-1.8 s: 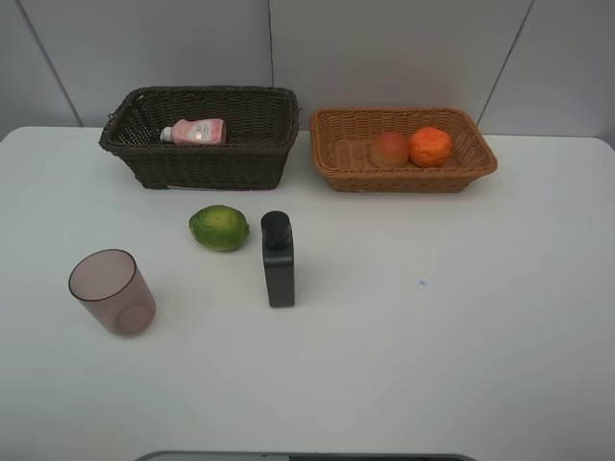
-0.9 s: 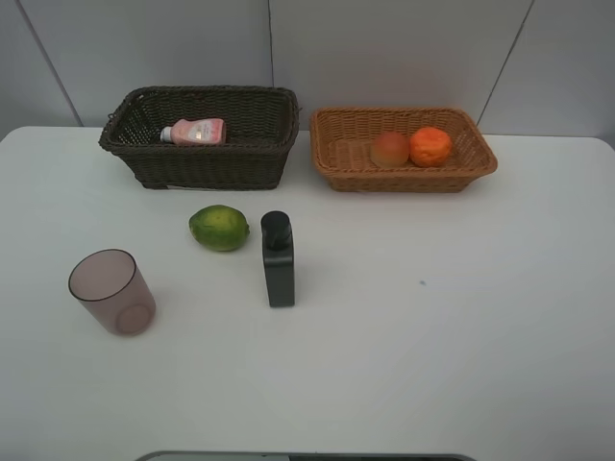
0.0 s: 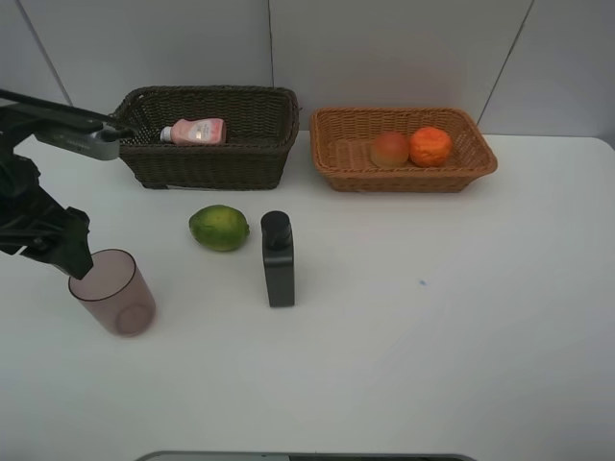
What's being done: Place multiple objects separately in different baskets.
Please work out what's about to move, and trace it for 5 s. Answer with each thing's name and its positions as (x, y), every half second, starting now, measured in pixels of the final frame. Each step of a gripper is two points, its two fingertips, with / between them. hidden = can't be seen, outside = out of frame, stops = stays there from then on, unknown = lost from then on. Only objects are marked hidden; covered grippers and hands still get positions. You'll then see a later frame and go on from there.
translucent pink cup: (112, 292) (112, 292) (112, 292) (106, 291) (100, 290) (98, 288) (121, 205) (151, 106) (220, 87) (235, 117) (238, 120)
black robot gripper: (84, 277)/(56, 258) (103, 285)/(79, 269) (117, 296)/(96, 285) (119, 290)/(96, 289) (121, 285)/(96, 291) (119, 282)/(94, 289) (126, 196)/(105, 204) (137, 94)/(121, 102) (210, 82)/(198, 89) (224, 114)/(211, 118) (227, 117)/(213, 122)

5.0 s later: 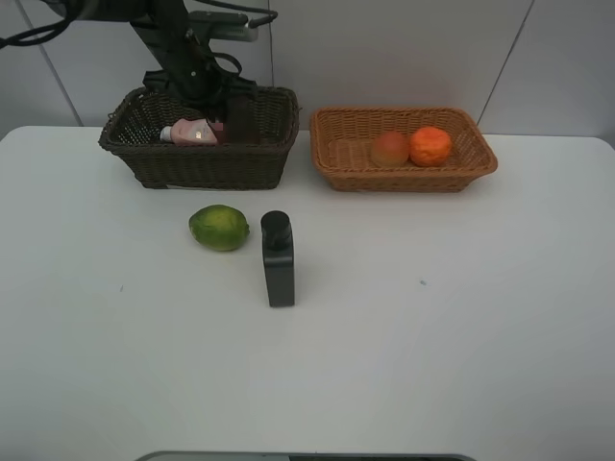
black robot gripper: (227, 117)/(213, 122) (241, 122)/(193, 120) (249, 96)/(197, 101) (289, 131)/(223, 134) (296, 168)/(225, 170) (301, 205)/(225, 205) (298, 244)/(222, 241) (308, 247)/(235, 244) (312, 252)/(241, 252) (312, 264)/(241, 265) (305, 267)/(262, 269)

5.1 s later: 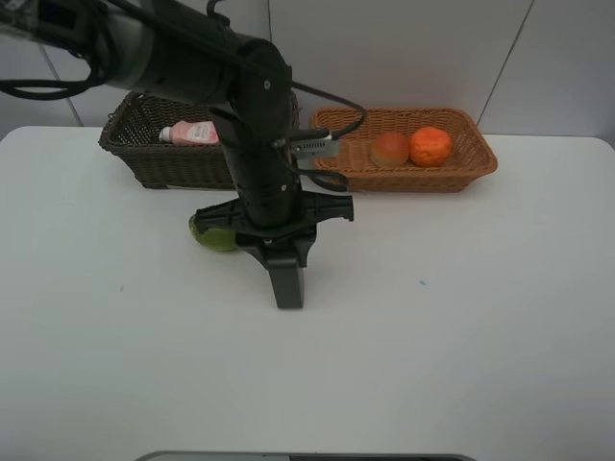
black rectangular bottle: (283, 261) (280, 262) (277, 262) (260, 200) (228, 151) (168, 110) (137, 75) (151, 94) (162, 105) (166, 119) (170, 134)
black robot gripper: (303, 267)/(269, 269) (300, 268)/(265, 270) (297, 269)/(260, 271) (282, 207)/(244, 209) (250, 153)/(211, 157) (190, 110)/(150, 114) (155, 72)/(120, 80) (168, 91)/(137, 99) (177, 102)/(146, 111) (187, 92)/(142, 98) (196, 81)/(138, 84)

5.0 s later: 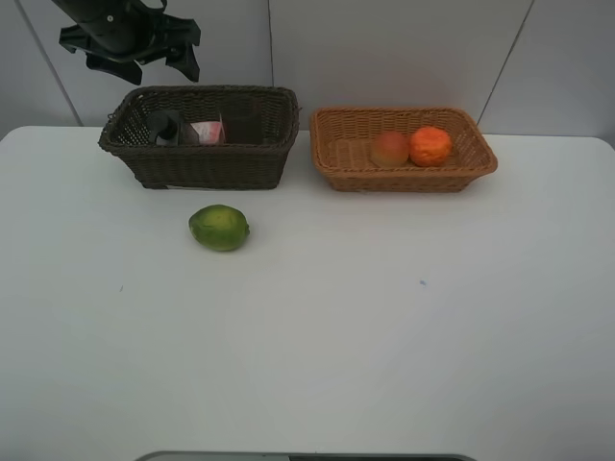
green lime: (219, 228) (219, 228) (219, 228) (219, 228) (219, 228) (219, 228) (219, 228) (219, 228) (219, 228) (243, 210) (318, 148)
black robot gripper: (196, 81)/(138, 84) (213, 152)/(171, 144) (227, 211)/(199, 192) (229, 229)/(210, 204) (222, 236)/(210, 209) (221, 246)/(210, 216) (227, 255)/(214, 222) (229, 257)/(216, 224) (229, 254)/(217, 224) (257, 234)/(238, 206) (343, 161)/(313, 142)

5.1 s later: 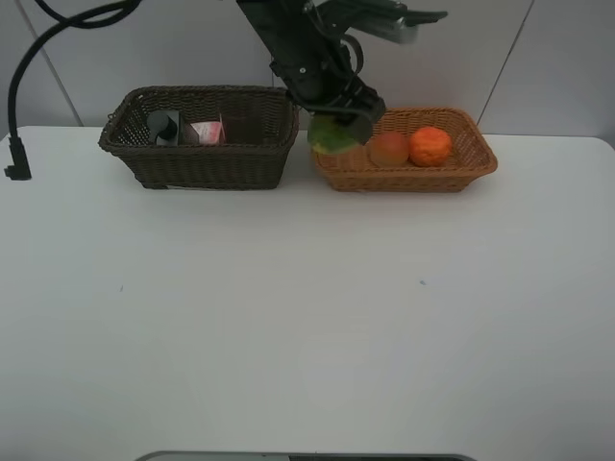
green lime: (336, 132) (357, 105) (355, 123) (353, 140) (352, 149) stops
black robot gripper: (364, 142)/(332, 126) (383, 110)/(352, 100) (381, 124)/(347, 114) (378, 139)/(343, 128) (309, 133)/(277, 122) (169, 105)/(144, 95) (29, 78)/(12, 68) outside outside outside outside

